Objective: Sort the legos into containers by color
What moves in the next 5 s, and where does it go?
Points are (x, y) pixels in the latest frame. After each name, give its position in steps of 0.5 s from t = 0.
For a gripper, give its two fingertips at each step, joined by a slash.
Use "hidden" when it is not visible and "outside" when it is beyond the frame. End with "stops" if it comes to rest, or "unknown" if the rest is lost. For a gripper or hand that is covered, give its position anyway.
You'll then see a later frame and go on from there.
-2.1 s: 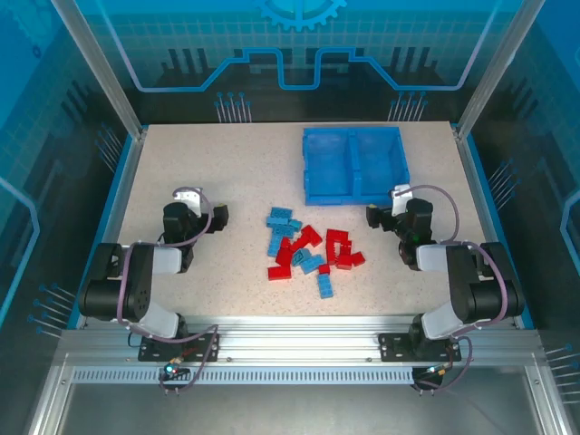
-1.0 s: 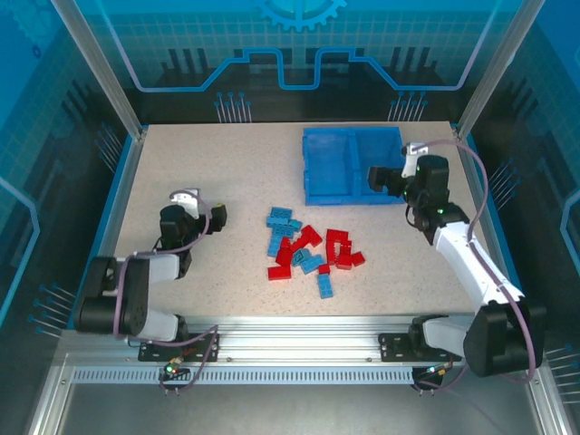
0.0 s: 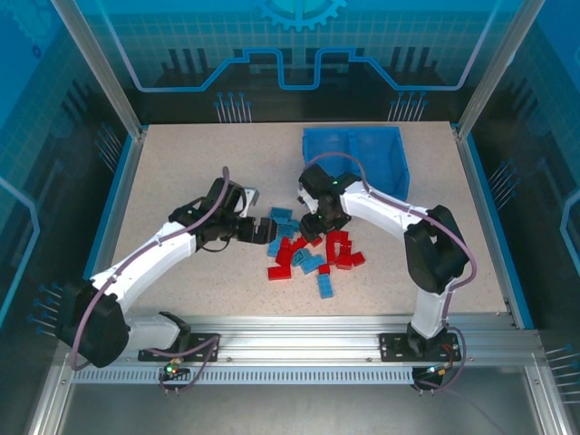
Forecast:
long red lego brick: (311, 236) (310, 237) (309, 237) hidden hidden (379, 184) stops
robot's left gripper: (243, 227)/(272, 231) (242, 220)/(271, 223) (242, 219)/(270, 223) (252, 228)/(276, 237) (271, 225)/(291, 240) (253, 220)/(281, 218) (248, 228)/(276, 214) (262, 222)/(286, 206) (260, 231)/(272, 219) (267, 230)/(279, 218) (267, 232)/(280, 220)
robot's right gripper: (310, 235)/(326, 227) (310, 239)/(322, 228) (307, 240)/(315, 232) (311, 226)/(319, 220) (382, 169)/(393, 169) (377, 176)/(388, 177) (378, 172)/(392, 174) (361, 175)/(381, 177) (351, 208)/(374, 209) (352, 212)/(375, 213) (352, 214)/(375, 214)

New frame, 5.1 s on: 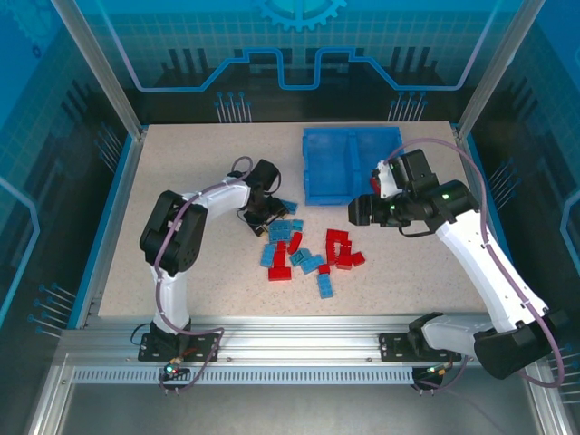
long blue lego brick: (287, 207) (286, 208) hidden hidden hidden hidden hidden (337, 186) (337, 187) hidden hidden
robot's left gripper: (266, 231)/(282, 219) (264, 214)/(292, 207) (268, 205)/(296, 210) (272, 207)/(294, 213) (274, 207)/(292, 210) (306, 157)/(326, 155) (335, 161)/(353, 153) (320, 175)/(339, 161) (321, 160)/(345, 151) (289, 117)/(323, 131) (246, 179)/(278, 198)
robot's right gripper: (352, 215)/(375, 215) (352, 217)/(375, 218) (352, 218)/(377, 219) (351, 220)/(377, 221) (350, 220)/(377, 221) (354, 217)/(381, 218) (366, 215)/(394, 217) (368, 217)/(396, 219) (368, 219)/(397, 222) (345, 233)/(372, 234) (303, 240)/(324, 240)

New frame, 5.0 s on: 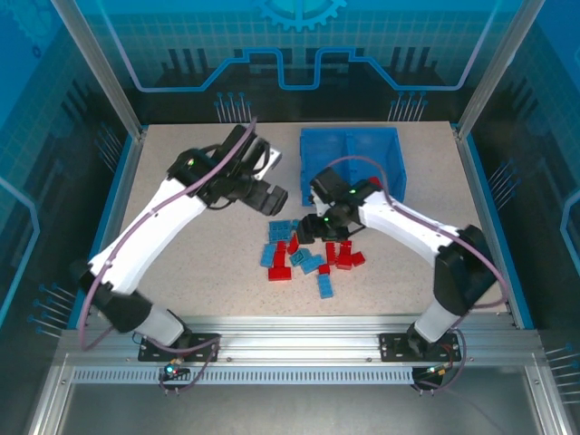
long red lego brick: (295, 242) (295, 242) (298, 240) (321, 221) (356, 191) (382, 169) (380, 180) (382, 184) stops
robot's left gripper: (245, 180)/(277, 198) (237, 204)/(268, 222) (241, 202)/(271, 220) (241, 206)/(271, 223) (254, 214)/(281, 231) (253, 213)/(282, 222) (247, 232)/(277, 229) (255, 231)/(286, 225) (263, 228)/(292, 220) (264, 226)/(292, 217) (265, 230)/(287, 223)
robot's right gripper: (303, 240)/(323, 240) (289, 244)/(306, 242) (289, 243)/(307, 241) (298, 239)/(304, 239) (338, 188)/(345, 188) (375, 169)/(381, 170) (369, 166)/(379, 168) (372, 162)/(388, 166) (361, 202)/(382, 208) (363, 205)/(386, 210) (364, 203)/(388, 208)

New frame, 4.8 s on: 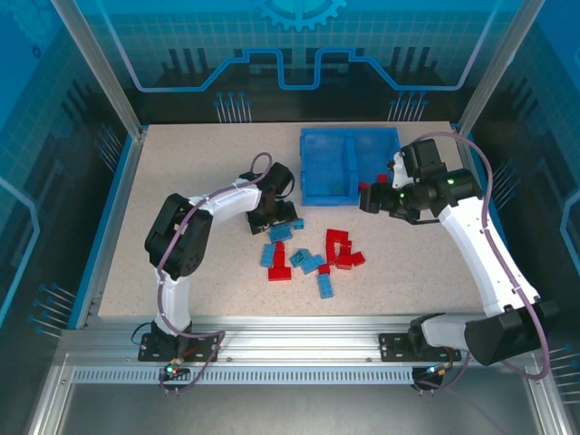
long blue lego brick: (279, 224) (279, 226) (279, 226) (274, 229) (272, 225) hidden hidden (330, 186) (330, 187) (330, 187) hidden
robot's left gripper: (264, 230)/(289, 222) (265, 230)/(286, 223) (265, 228)/(290, 221) (261, 233)/(284, 228) (261, 233)/(280, 230) (312, 167)/(332, 164) (320, 172)/(339, 172) (312, 176)/(336, 176) (308, 163)/(336, 165) (276, 137)/(312, 145) (262, 160)/(297, 171)
robot's right gripper: (364, 205)/(388, 210) (360, 203)/(384, 208) (358, 203)/(382, 207) (357, 203)/(381, 208) (343, 211)/(364, 213) (337, 214)/(359, 215) (346, 216)/(369, 217) (346, 216)/(368, 218) (348, 225)/(372, 229) (330, 236)/(361, 241) (321, 233)/(346, 237)

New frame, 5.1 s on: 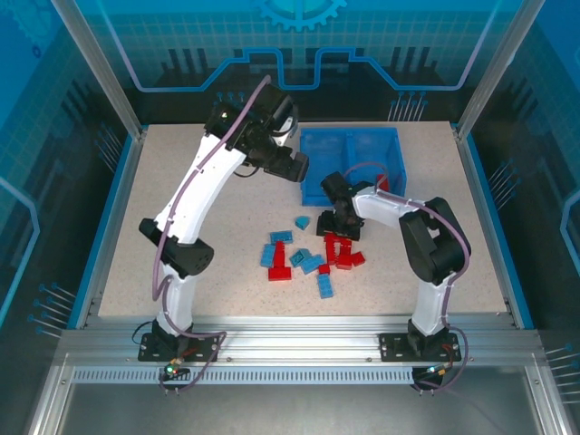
long red lego brick: (335, 236) (334, 236) hidden (374, 169) stops
robot's left gripper: (262, 163)/(297, 174) (269, 193)/(300, 201) (276, 194)/(304, 202) (273, 200)/(302, 207) (257, 216)/(289, 215) (272, 229)/(303, 231) (288, 222)/(311, 231) (296, 221)/(309, 228) (297, 225)/(306, 229) (323, 171)/(333, 175) (315, 170)/(330, 175)
robot's right gripper: (324, 234)/(345, 237) (327, 227)/(345, 229) (372, 166)/(390, 172) (365, 163)/(381, 173) (364, 156)/(385, 169) (365, 164)/(389, 173) (365, 193)/(391, 200) (366, 196)/(391, 203) (366, 196)/(391, 202) (366, 192)/(392, 199) (370, 190)/(396, 197)

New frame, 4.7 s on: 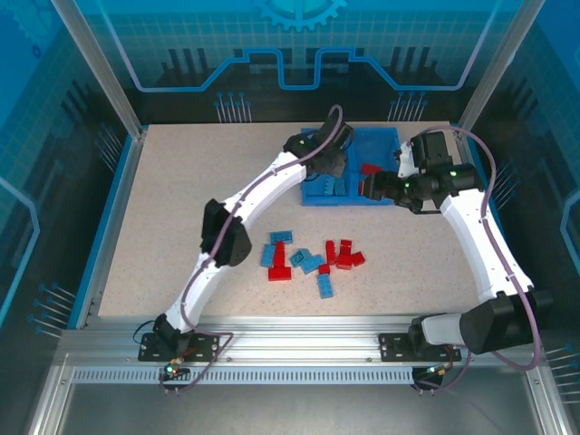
long red lego brick: (331, 253) (331, 253) (331, 253) (331, 253) (331, 253) (329, 251) (351, 207) (370, 174) (369, 181) stops
small red lego brick: (345, 247) (345, 247) (345, 247) (345, 247) (346, 247) (359, 244) (364, 243) stops
robot's left gripper: (326, 161)/(337, 164) (313, 169)/(329, 175) (305, 148)/(326, 156) (285, 141)/(313, 152) (279, 149)/(313, 163) (272, 152)/(306, 167) (267, 154)/(302, 169) (256, 175)/(291, 191) (256, 197)/(290, 206) (247, 215)/(280, 213) (261, 240)/(291, 235)
robot's right gripper: (367, 191)/(393, 198) (371, 191)/(397, 198) (365, 203)/(391, 208) (328, 253)/(350, 250) (323, 254)/(340, 250) (325, 253)/(332, 251) (339, 211)/(347, 211) (367, 173)/(374, 173) (362, 179)/(373, 178) (370, 164)/(383, 165) (353, 205)/(380, 210)

